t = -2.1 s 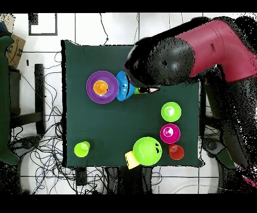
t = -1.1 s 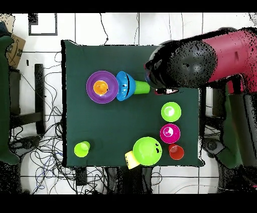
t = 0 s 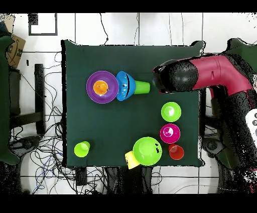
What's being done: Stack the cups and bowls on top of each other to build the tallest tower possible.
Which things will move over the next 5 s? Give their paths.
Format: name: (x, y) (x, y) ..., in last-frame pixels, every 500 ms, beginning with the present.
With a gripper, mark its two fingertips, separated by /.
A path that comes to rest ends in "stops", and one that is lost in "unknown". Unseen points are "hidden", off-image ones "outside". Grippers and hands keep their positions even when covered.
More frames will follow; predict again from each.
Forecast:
gripper: (163, 85)/(160, 76) (159, 90)/(157, 82) (150, 94)/(148, 85) (133, 87)/(132, 77) (106, 83)/(105, 72) (90, 79)/(89, 68) (96, 68)/(95, 56) (87, 49)/(87, 37) (61, 35)/(61, 22) (60, 31)/(60, 18) (84, 32)/(86, 20)

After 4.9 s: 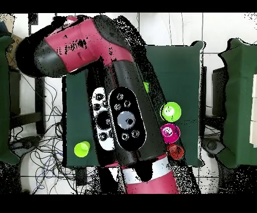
gripper: (80, 31)/(82, 20) (98, 33)/(101, 22) (109, 38)/(112, 28) (113, 42)/(115, 32) (106, 31)/(108, 20) (104, 19)/(105, 7) (102, 20)/(104, 8) (115, 41)/(112, 30) (130, 49)/(120, 46) (120, 44)/(110, 46) (114, 41)/(104, 43)

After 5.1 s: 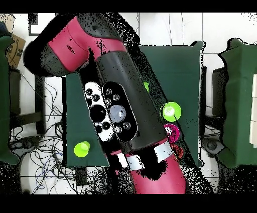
blue bowl: hidden hidden hidden hidden (126, 86) hidden (126, 86) (126, 86) (126, 86) (126, 89) (128, 99)
gripper: (115, 41)/(106, 43) (123, 44)/(114, 46) (128, 51)/(120, 53) (132, 59)/(125, 61) (138, 63)/(131, 65) (141, 65)/(133, 67) (142, 67)/(135, 69) (140, 69)/(133, 71) (139, 69)/(132, 71) (139, 74)/(132, 76) (139, 81)/(132, 82)

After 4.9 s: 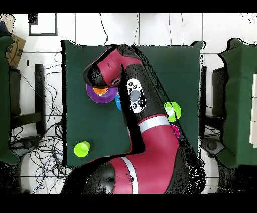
gripper: (139, 80)/(132, 82) (137, 82)/(130, 83) (138, 82)/(131, 84) (139, 81)/(132, 83) (137, 80)/(129, 81) (133, 79)/(125, 80) (131, 81)/(124, 82) (130, 84)/(123, 84) (130, 88)/(123, 87) (133, 90)/(126, 89) (137, 89)/(131, 88)

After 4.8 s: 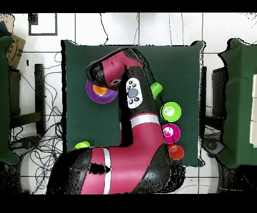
blue bowl: hidden hidden (139, 102) hidden hidden hidden hidden hidden hidden (145, 102) (146, 100)
green cup: (154, 91) (154, 91) (154, 91) (154, 91) (154, 91) (154, 91) (154, 91) (154, 91) (161, 80) (165, 73) (165, 73)
gripper: (135, 90)/(128, 88) (139, 90)/(132, 89) (139, 94)/(133, 93) (139, 98)/(132, 96) (139, 98)/(133, 97) (140, 99)/(134, 97) (141, 99)/(135, 98) (142, 99)/(136, 98) (138, 99)/(138, 99) stops

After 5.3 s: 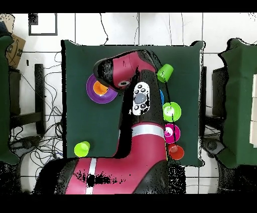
blue bowl: (147, 98) hidden hidden (119, 84) (124, 84) (126, 86) (125, 86) (120, 85) (111, 86) (107, 88) (107, 89)
gripper: (139, 96)/(139, 96) (132, 85)/(132, 85) (119, 76)/(119, 76) (109, 76)/(109, 76) (113, 75)/(113, 75) (116, 77)/(116, 77) (116, 79)/(116, 79) (111, 77)/(111, 77) (101, 76)/(101, 76) (98, 77)/(98, 77) (100, 81)/(100, 81)

